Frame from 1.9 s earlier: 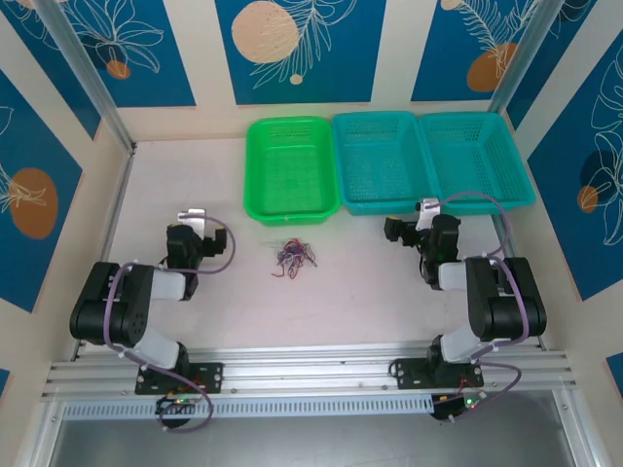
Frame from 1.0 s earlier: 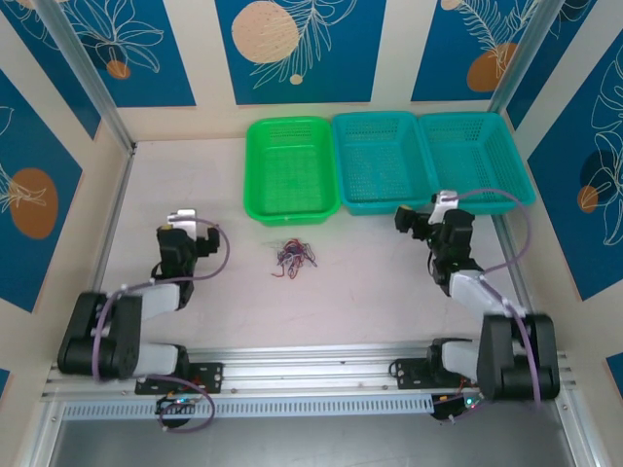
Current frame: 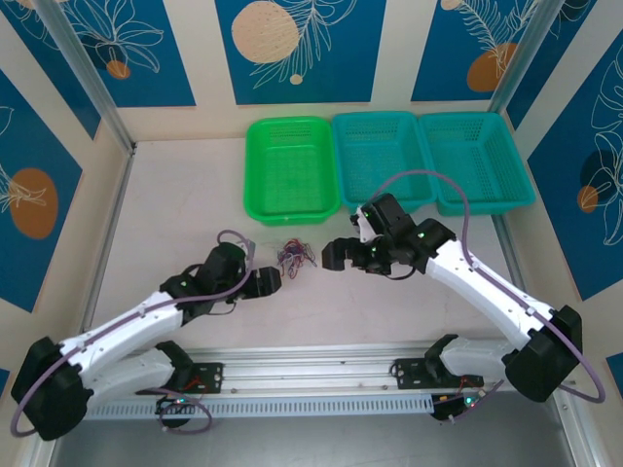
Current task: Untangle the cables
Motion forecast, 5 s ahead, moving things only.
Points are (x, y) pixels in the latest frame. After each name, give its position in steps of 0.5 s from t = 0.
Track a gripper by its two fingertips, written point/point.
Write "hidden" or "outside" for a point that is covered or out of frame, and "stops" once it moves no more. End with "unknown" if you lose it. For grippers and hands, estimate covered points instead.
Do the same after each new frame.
red cable: (291, 260) (291, 260) (291, 260) (292, 269) (290, 270) (286, 270) (283, 271) (287, 278) (297, 279) stops
red cable: (295, 254) (295, 254) (295, 254) hidden (317, 276) (316, 271) (315, 266) hidden (366, 272) (367, 275) (368, 279)
thin dark cable: (295, 256) (295, 256) (295, 256) (302, 267) (321, 274) (335, 275) (342, 274) (357, 280) (386, 287) (390, 289) (394, 291)
tangle of dark cables: (296, 255) (296, 255) (296, 255) (304, 267) (331, 277) (347, 280) (350, 280) (365, 284) (391, 292) (395, 295) (399, 297)
robot's left gripper: (255, 281)/(277, 278) (267, 281)/(282, 279) (276, 273)/(278, 273) (277, 277)/(277, 277) (248, 267)/(248, 267) (243, 273)/(243, 273) (244, 270)/(244, 270) (225, 275)/(225, 275) (232, 274)/(232, 274) (239, 272)/(239, 272) (226, 272)/(226, 272)
robot's right gripper: (327, 262)/(358, 265) (316, 264)/(348, 267) (305, 262)/(337, 266) (285, 264)/(317, 270) (340, 277)/(344, 278) (351, 277)/(375, 282) (294, 267)/(319, 264) (341, 274)/(341, 274) (356, 271)/(367, 278) (333, 259)/(355, 266) (367, 276)/(367, 276)

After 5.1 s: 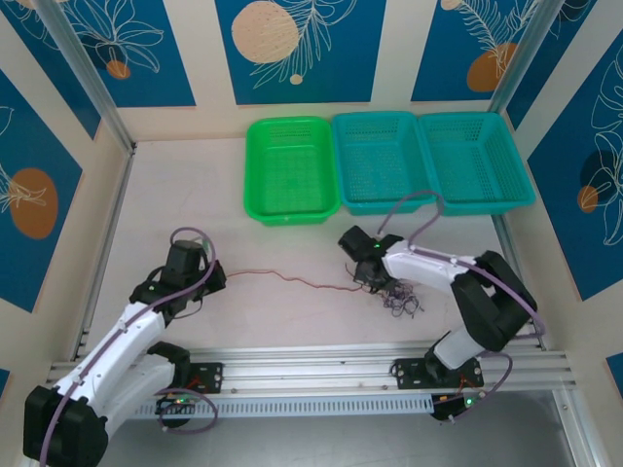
red cable: (295, 280) (283, 273) (272, 266) (259, 258) (238, 250) (249, 247) (263, 243) (274, 245) (288, 229) (297, 176) (297, 149)
red cable: (368, 279) (367, 290) (366, 300) (365, 301) (365, 264) (374, 292) (376, 301) stops
tangle of dark cables: (400, 298) (385, 299) (370, 301) (363, 302) (387, 302) (396, 298) stops
robot's left gripper: (220, 274)/(220, 274) (203, 272)/(203, 272) (220, 263)/(220, 263) (193, 249)/(193, 249) (168, 244)/(168, 244) (188, 236)/(188, 236) (204, 229)/(204, 229) (196, 215)/(196, 215) (219, 192)/(219, 192) (244, 119)/(244, 119) (241, 74)/(241, 74)
robot's right gripper: (378, 277)/(378, 277) (406, 279)/(406, 279) (322, 271)/(352, 269) (352, 294)/(372, 296) (384, 288)/(396, 298) (371, 261)/(399, 279) (289, 255)/(321, 252) (348, 264)/(349, 264) (364, 260)/(370, 264) (346, 234)/(366, 243) (355, 244)/(377, 254)

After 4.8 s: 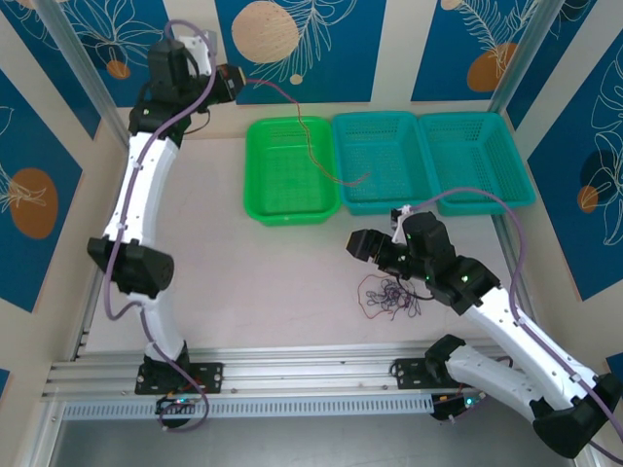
red cable: (307, 136) (283, 169) (274, 177) stops
red cable: (376, 301) (376, 301) (376, 301) (376, 301) (376, 301) (358, 298) (330, 287) (304, 274) (288, 265) (273, 265) (248, 260)
thin dark cable: (395, 295) (395, 295) (395, 295) (395, 295) (394, 298) (375, 300) (377, 291) (368, 282) (344, 277) (338, 275) (355, 275)
tangle of dark cables: (397, 297) (397, 297) (397, 297) (397, 297) (396, 300) (378, 301) (381, 295) (382, 289) (369, 284) (356, 282) (371, 288)
robot's left gripper: (241, 75)/(241, 75) (248, 115)/(248, 115) (245, 120)/(276, 121) (229, 132)/(265, 147) (294, 269)/(319, 281) (323, 277)/(344, 287) (330, 281)/(330, 281) (266, 254)/(266, 254) (248, 233)/(248, 233) (254, 249)/(254, 249) (227, 251)/(227, 251)
robot's right gripper: (349, 241)/(370, 251) (360, 246)/(382, 256) (363, 248)/(385, 260) (382, 259)/(407, 273) (382, 288)/(402, 300) (368, 294)/(372, 296) (361, 294)/(365, 295) (389, 292)/(394, 296) (399, 286)/(413, 299) (321, 279)/(353, 278) (334, 279)/(352, 280)

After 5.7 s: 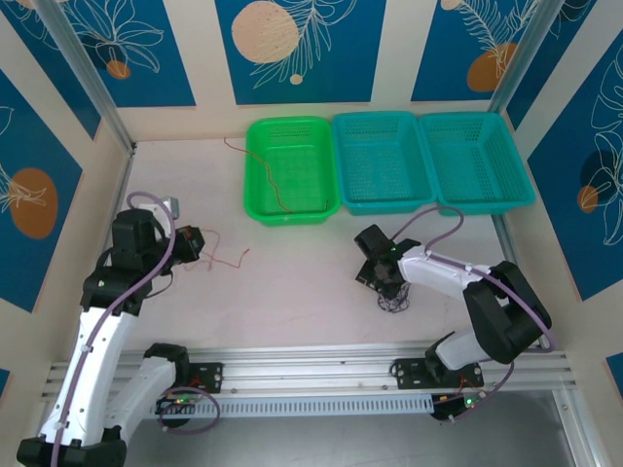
red cable: (212, 253) (240, 188) (280, 162) (288, 191) (286, 197) stops
thin dark cable: (379, 275) (376, 274) (376, 273) (376, 273) (375, 273) (360, 274) (327, 278) (312, 281) (310, 285) (303, 274) (299, 270)
tangle of dark cables: (392, 296) (392, 296) (392, 296) (392, 296) (391, 296) (377, 296) (347, 295) (332, 299) (329, 303) (343, 294) (379, 282)
robot's left gripper: (200, 233)/(200, 233) (208, 158)/(208, 158) (244, 126)/(244, 126) (252, 155)/(277, 151) (267, 185)/(293, 190) (278, 249)/(304, 257) (262, 268)/(282, 275) (282, 284)/(292, 284) (290, 279)/(298, 279) (279, 272)/(279, 272) (235, 264)/(235, 264)
robot's right gripper: (366, 279)/(382, 288) (351, 254)/(381, 269) (356, 254)/(385, 268) (367, 262)/(396, 277) (396, 275)/(420, 299) (379, 284)/(383, 286) (338, 281)/(339, 281) (334, 287)/(334, 287) (332, 292)/(332, 292) (351, 286)/(352, 286) (398, 278)/(405, 284)

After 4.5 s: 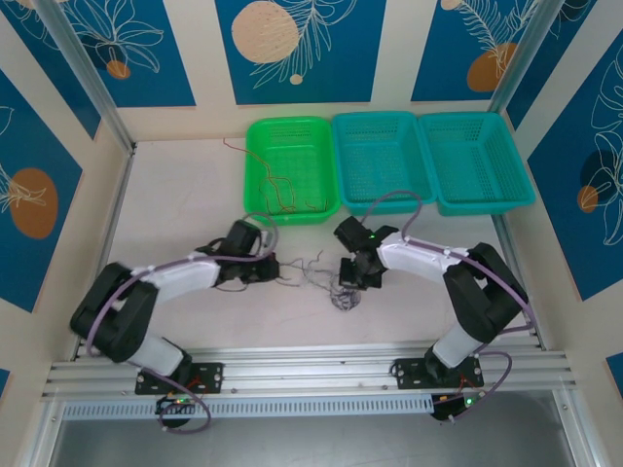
thin dark cable: (303, 274) (299, 270) (295, 269) (293, 267) (289, 269) (289, 277) (297, 278) (301, 279) (301, 279) (289, 270) (274, 262)
tangle of dark cables: (343, 294) (379, 282) (366, 280) (380, 286) (400, 289) (397, 288) (394, 287) (393, 287) (393, 287) (390, 293) (325, 280)
robot's left gripper: (278, 272)/(278, 272) (235, 264)/(235, 264) (239, 264)/(239, 264) (220, 256)/(220, 256) (186, 255)/(186, 255) (203, 266)/(217, 257) (270, 246)/(285, 255) (315, 271)/(327, 282) (325, 277)/(335, 287) (316, 281)/(316, 281) (251, 254)/(251, 254)
robot's right gripper: (352, 285)/(353, 285) (397, 278)/(405, 285) (337, 261)/(360, 263) (353, 279)/(373, 282) (414, 280)/(431, 293) (361, 261)/(394, 269) (372, 268)/(402, 280) (374, 276)/(403, 289) (375, 279)/(403, 293) (388, 287)/(406, 299) (425, 293)/(430, 299)

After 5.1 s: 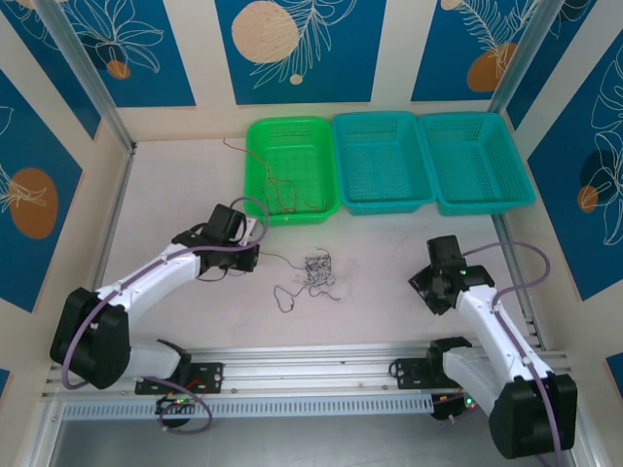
thin dark cable: (271, 261) (272, 261) (255, 257) (238, 253) (253, 248) (288, 261) (285, 256) (304, 250) (336, 226) (377, 189) (390, 190)
tangle of dark cables: (312, 277) (312, 277) (362, 281) (411, 285) (405, 280) stops
robot's left gripper: (254, 258)/(254, 258) (262, 258)/(262, 258) (240, 253)/(240, 253) (210, 252)/(210, 252) (245, 233)/(245, 233) (278, 221)/(278, 221) (288, 217)/(288, 217) (270, 207)/(283, 213) (250, 217)/(269, 231) (250, 237)/(268, 249) (264, 252)/(280, 262)
robot's right gripper: (418, 285)/(429, 298) (309, 265)/(341, 266) (341, 272)/(351, 274) (416, 281)/(425, 290) (368, 248)/(401, 260) (282, 262)/(309, 232) (252, 256)/(275, 222) (275, 216)/(275, 215) (377, 114)/(378, 114) (366, 126)/(388, 134) (395, 131)/(422, 149)

